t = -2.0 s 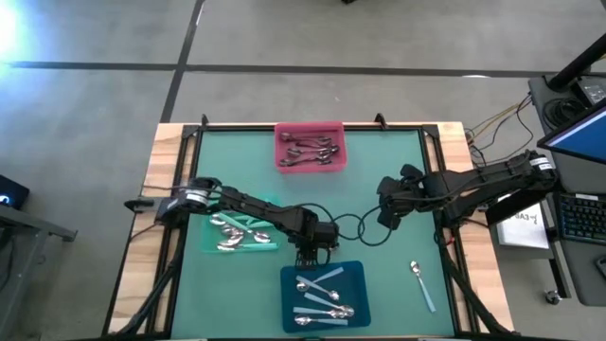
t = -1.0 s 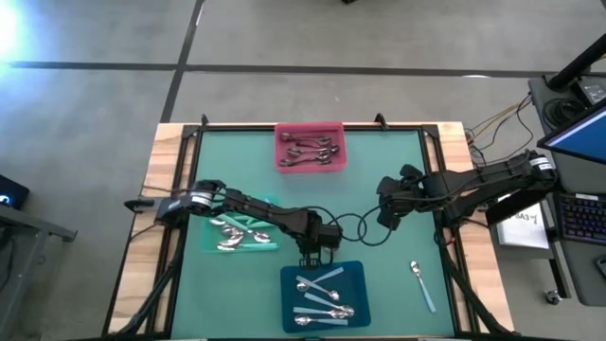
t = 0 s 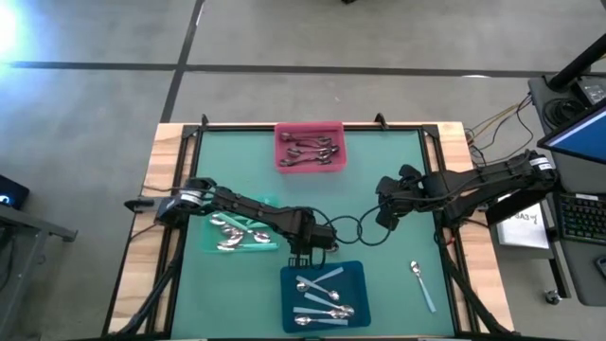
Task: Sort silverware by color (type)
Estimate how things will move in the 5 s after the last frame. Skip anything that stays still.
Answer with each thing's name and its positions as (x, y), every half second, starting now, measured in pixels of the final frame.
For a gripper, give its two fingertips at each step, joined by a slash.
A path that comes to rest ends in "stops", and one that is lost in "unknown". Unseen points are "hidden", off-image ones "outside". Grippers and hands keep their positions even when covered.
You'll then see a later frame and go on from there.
dark metal spoon: (318, 246) (318, 246) (318, 245) (317, 239) (314, 204) (312, 169) (315, 158) (321, 161) stops
robot's left gripper: (304, 241)/(304, 245) (314, 233)/(312, 241) (313, 237)/(312, 245) (314, 237)/(314, 237) (312, 221)/(312, 221) (306, 170)/(306, 170) (307, 145)/(308, 148) (302, 169)/(302, 176) (288, 207)/(288, 213) (272, 220)/(272, 226) (275, 226)/(274, 232)
robot's right gripper: (383, 198)/(385, 193) (382, 198)/(384, 194) (381, 198)/(383, 194) (381, 198)/(383, 194) (381, 198)/(383, 194) (381, 198)/(383, 194) (381, 198)/(383, 194) (381, 198)/(383, 194) (379, 198)/(381, 194) (380, 197)/(381, 193) (364, 200)/(364, 196)

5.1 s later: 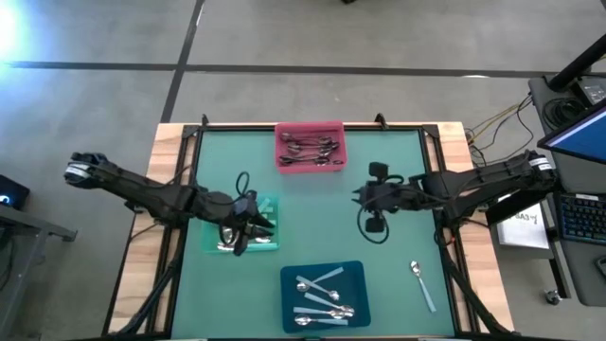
spoon with light blue handle: (422, 285) (422, 285) (422, 285) (422, 285) (422, 285) (424, 285) (425, 285) hidden (345, 297) (333, 299) (328, 298)
robot's left gripper: (274, 227)/(273, 233) (270, 239)/(268, 245) (263, 237)/(262, 244) (261, 232)/(260, 239) (261, 233)/(260, 239) (261, 232)/(260, 238) (263, 230)/(261, 237) (262, 230)/(260, 237) (255, 227)/(253, 233) (250, 227)/(248, 234) (247, 225)/(244, 232)
robot's right gripper: (355, 199)/(355, 194) (378, 200)/(381, 197) (401, 252)/(405, 250) (418, 272)/(422, 269) (420, 281)/(423, 277) (419, 283)/(424, 276) (419, 279)/(419, 278) (380, 266)/(380, 266) (335, 290)/(335, 289) (329, 296)/(329, 290) (344, 270)/(344, 262)

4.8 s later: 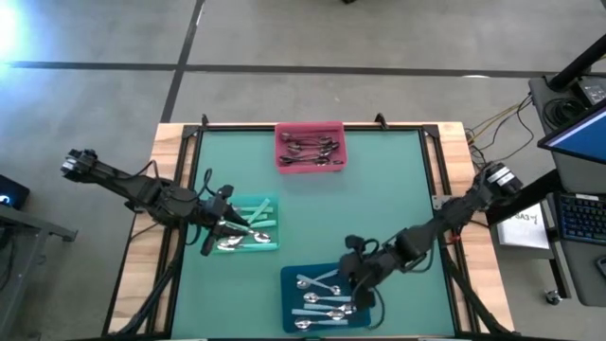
robot's left gripper: (249, 227)/(247, 233) (239, 221)/(236, 228) (220, 206)/(218, 213) (225, 211)/(223, 217) (235, 214)/(233, 220) (239, 216)/(238, 222) stops
robot's right gripper: (337, 285)/(336, 277) (351, 247)/(351, 240) (364, 210)/(365, 204) (367, 209)/(367, 203) (367, 205)/(368, 199) (367, 205)/(368, 199) (368, 204)/(369, 199) (375, 206)/(376, 201) (381, 199)/(381, 194) (382, 191)/(383, 186) (381, 191)/(382, 186)

